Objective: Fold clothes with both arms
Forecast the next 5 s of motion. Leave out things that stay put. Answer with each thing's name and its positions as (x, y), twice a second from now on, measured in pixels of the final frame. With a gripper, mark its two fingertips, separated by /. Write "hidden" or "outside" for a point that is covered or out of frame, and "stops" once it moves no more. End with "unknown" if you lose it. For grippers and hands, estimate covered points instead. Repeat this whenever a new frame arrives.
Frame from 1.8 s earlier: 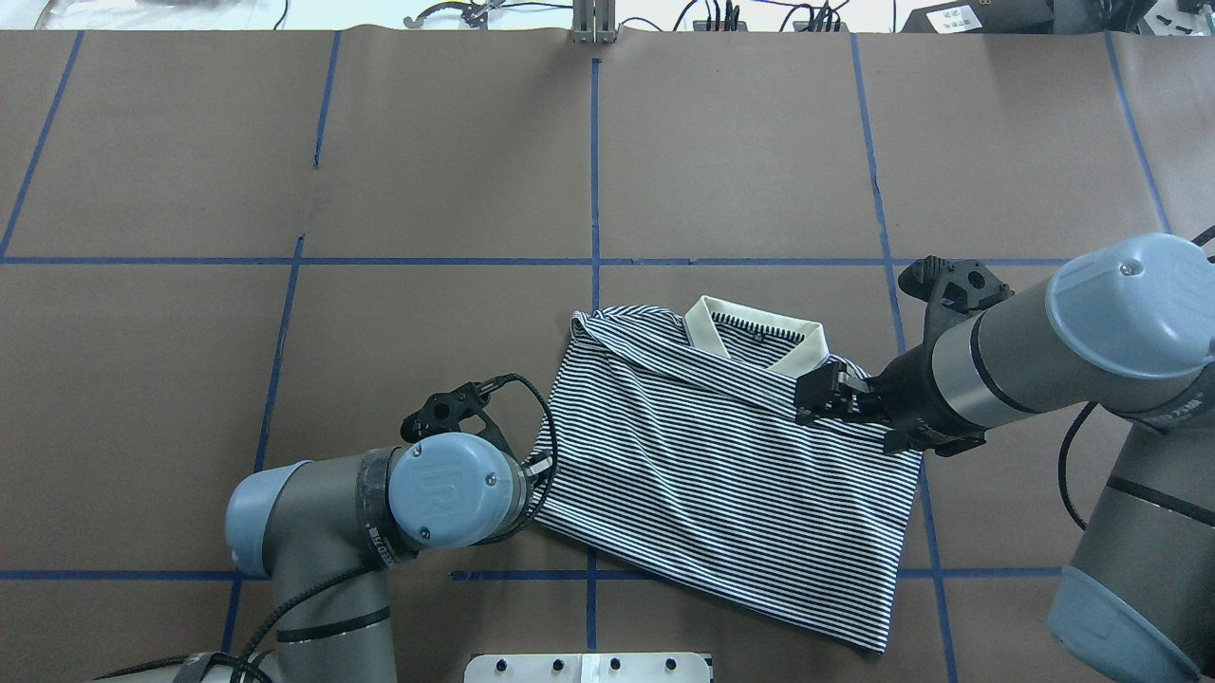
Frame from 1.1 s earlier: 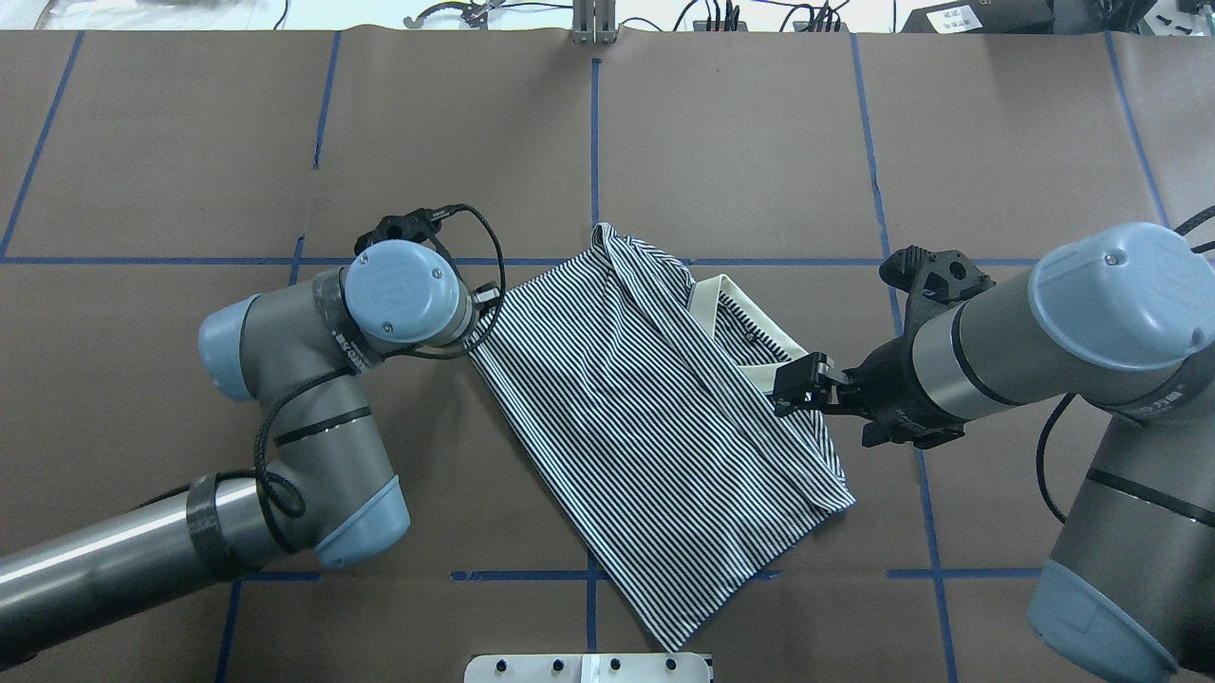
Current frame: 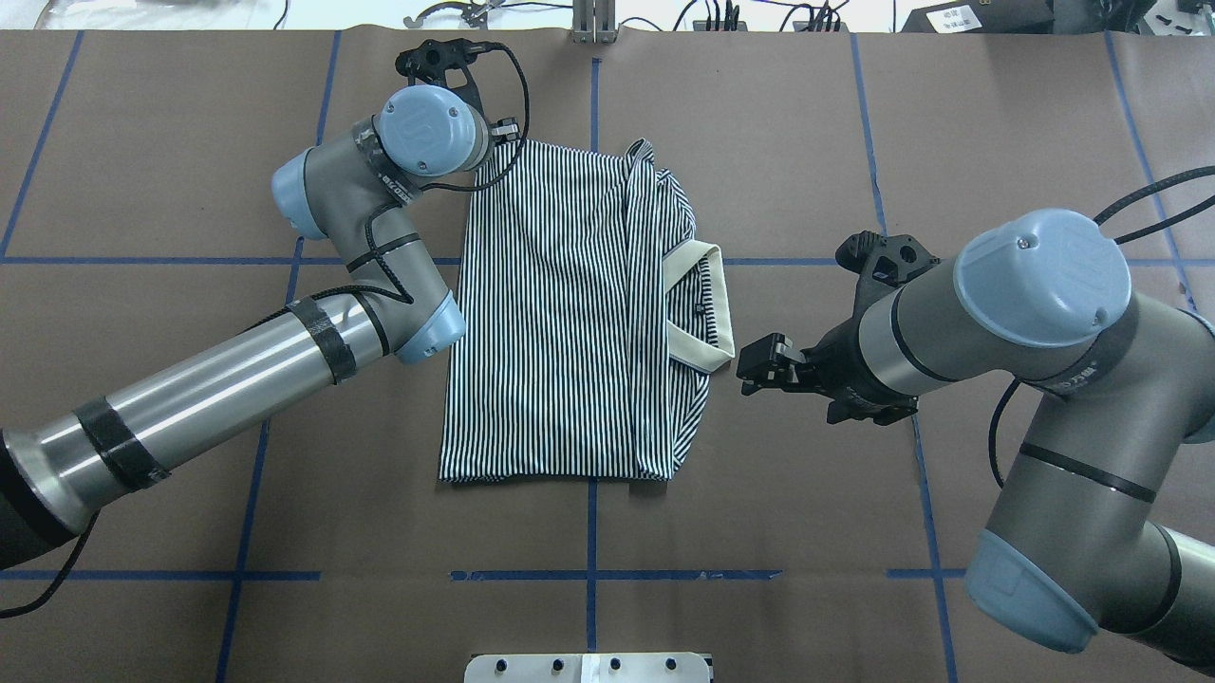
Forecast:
robot's left gripper: (480, 142)/(481, 141) (443, 111)/(473, 106) (412, 139)/(480, 132) (354, 194)/(431, 190) (305, 250)/(386, 247) (295, 260)/(376, 257) (293, 261)/(375, 257) (294, 263)/(376, 260) (299, 268)/(380, 265) (308, 278)/(389, 275) (318, 292)/(398, 288)
robot's right gripper: (747, 387)/(825, 413) (729, 370)/(806, 394) (702, 358)/(777, 374) (648, 362)/(724, 365) (594, 380)/(665, 377) (612, 400)/(681, 392) (620, 433)/(690, 421) (619, 452)/(688, 438) (633, 448)/(701, 432) (659, 443)/(728, 428) (697, 430)/(767, 415)

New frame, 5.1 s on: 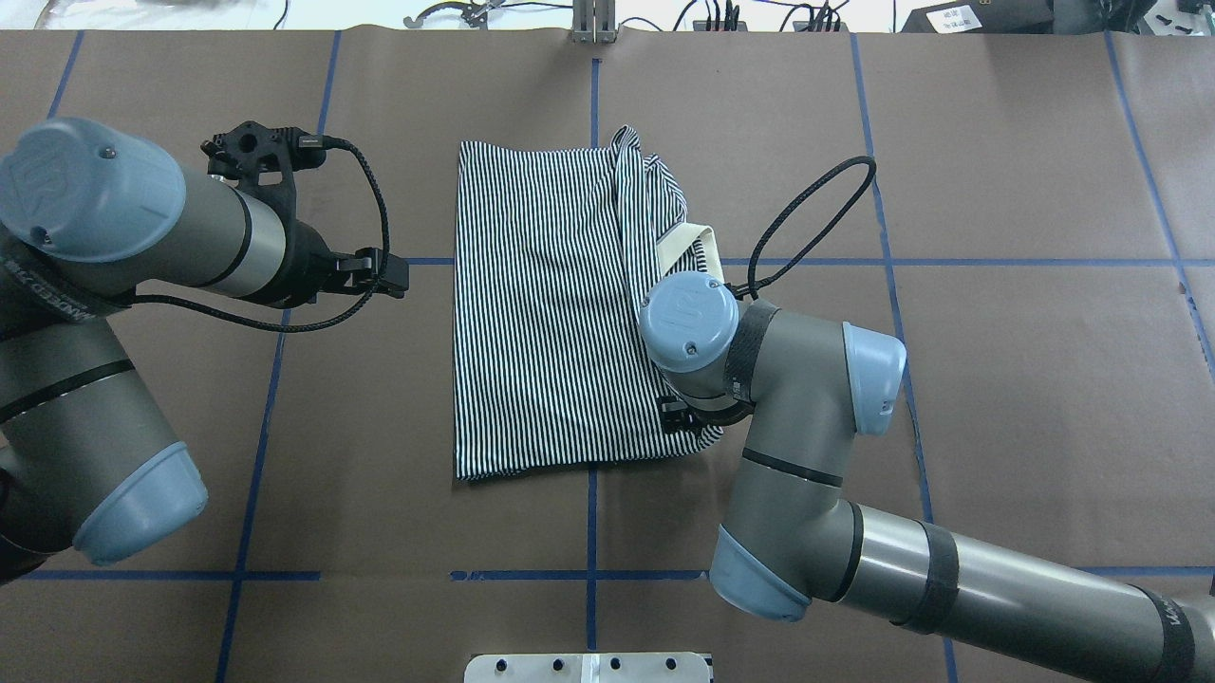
robot's right gripper: (701, 429)/(771, 413) (728, 403)/(799, 386) (660, 368)/(729, 347) (646, 364)/(712, 340) (654, 364)/(719, 338) (659, 367)/(723, 341) (659, 371)/(722, 345) (697, 344)/(760, 318) (790, 282)/(855, 251) (690, 219)/(753, 190) (643, 241)/(701, 212)

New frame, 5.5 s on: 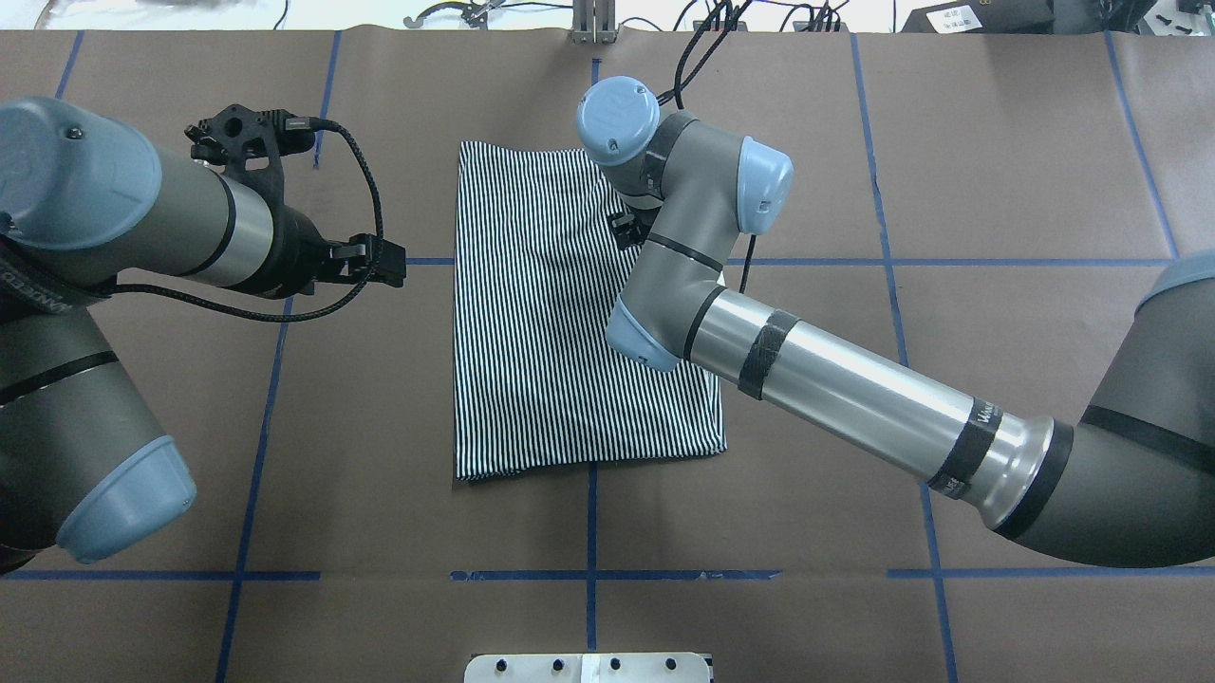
robot's left gripper: (316, 283)/(398, 277) (320, 284)/(401, 278) (330, 301)/(411, 289) (393, 435)/(466, 399) (452, 460)/(516, 419) (442, 462)/(504, 422) (440, 477)/(501, 438) (448, 485)/(497, 453) (473, 471)/(479, 467) (467, 469)/(469, 468) (465, 468)/(467, 467)
robot's right gripper: (650, 242)/(707, 213) (727, 196)/(785, 168) (737, 169)/(798, 146) (718, 195)/(789, 185) (728, 216)/(801, 212) (728, 216)/(801, 213) (727, 215)/(800, 213) (727, 215)/(800, 213) (729, 216)/(802, 213) (718, 232)/(792, 233) (651, 334)/(724, 361)

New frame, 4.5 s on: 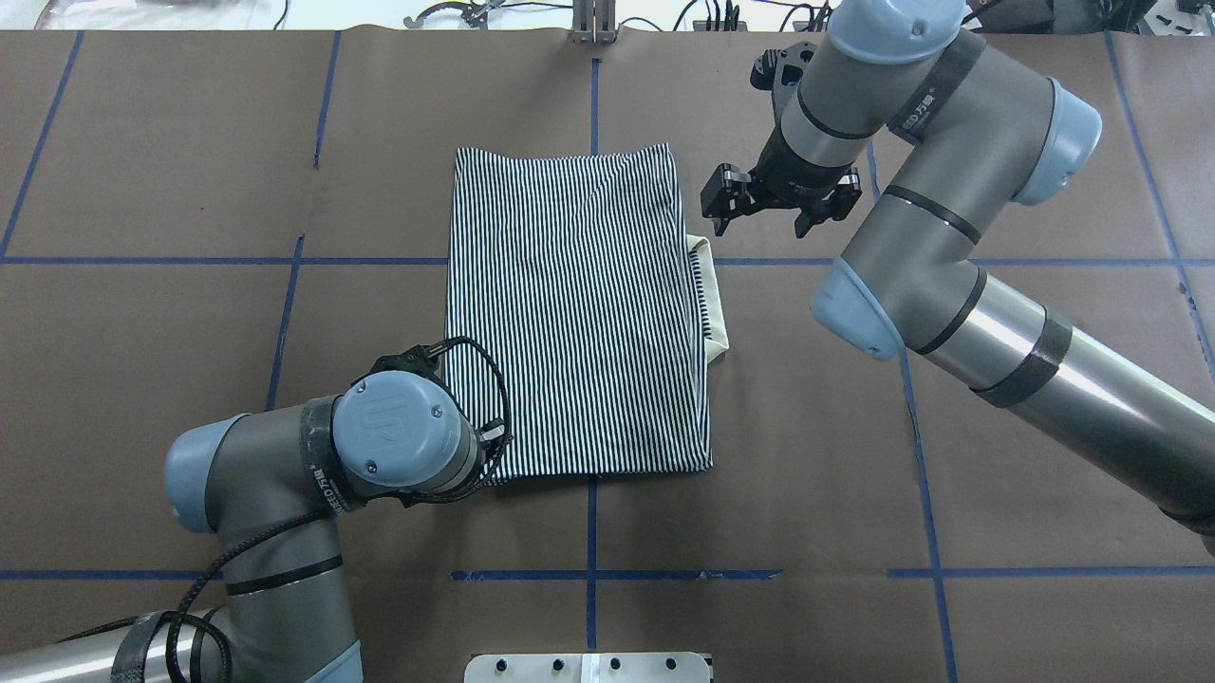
robot's right gripper: (716, 234)/(790, 236) (648, 339)/(721, 368) (618, 423)/(675, 471) (626, 427)/(677, 478) (637, 426)/(687, 476) (634, 416)/(684, 466) (631, 416)/(681, 466) (637, 420)/(687, 469) (639, 423)/(686, 470) (640, 428)/(676, 464) (640, 432)/(658, 451)

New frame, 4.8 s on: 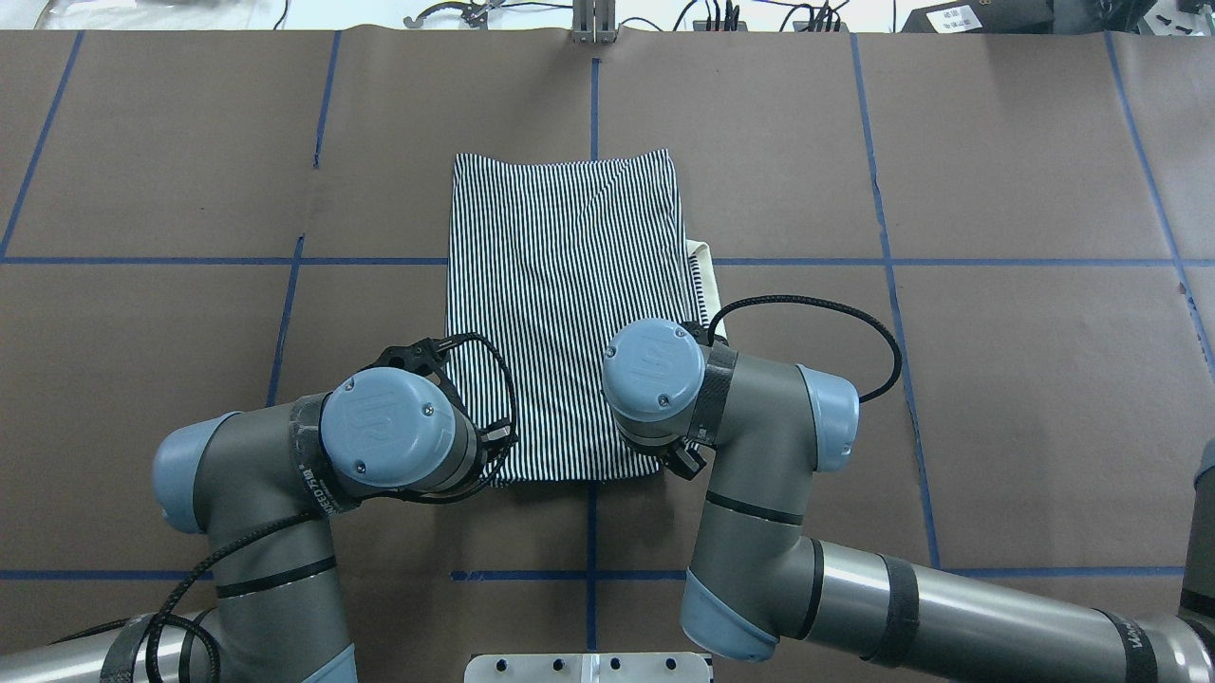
striped shirt with cream collar: (575, 323) (574, 328) (572, 333) (558, 390) (555, 394) (556, 379) (555, 361) (554, 342) (554, 321) stops
robot's left gripper: (472, 465)/(473, 465) (472, 465)/(473, 464) (473, 474)/(474, 473) (480, 556)/(482, 555) (473, 545)/(475, 544) (467, 479)/(468, 478) (468, 434)/(469, 433) (432, 293)/(435, 290) (373, 236)/(417, 200) (372, 241)/(426, 197) (318, 210)/(381, 173)
robot's right gripper: (639, 430)/(665, 456) (644, 436)/(648, 440) (642, 440)/(646, 443) (638, 504)/(642, 509) (627, 503)/(631, 507) (628, 436)/(632, 440) (621, 410)/(626, 414) (593, 281)/(600, 286) (614, 184)/(648, 209) (611, 173)/(669, 204) (656, 165)/(725, 175)

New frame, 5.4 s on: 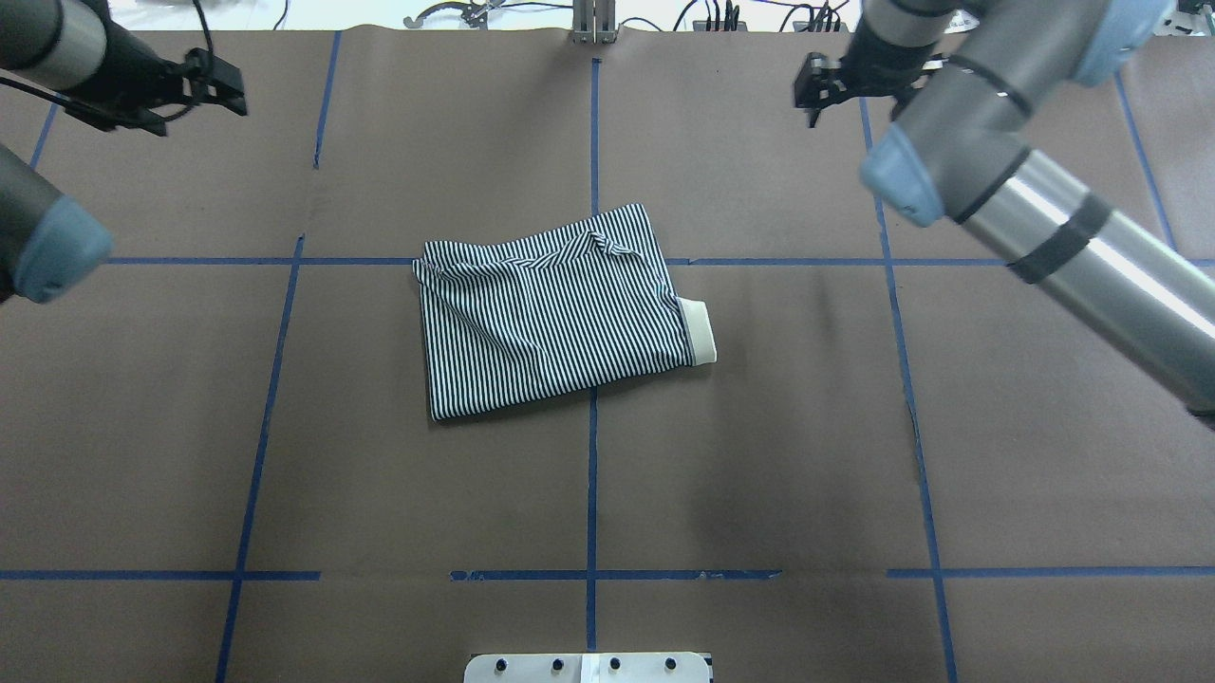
robot's left gripper: (170, 127)/(244, 109) outside/(16, 86) outside outside outside outside outside outside outside outside outside
robot's right gripper: (816, 123)/(891, 123) (1147, 132)/outside outside outside outside outside outside outside stops

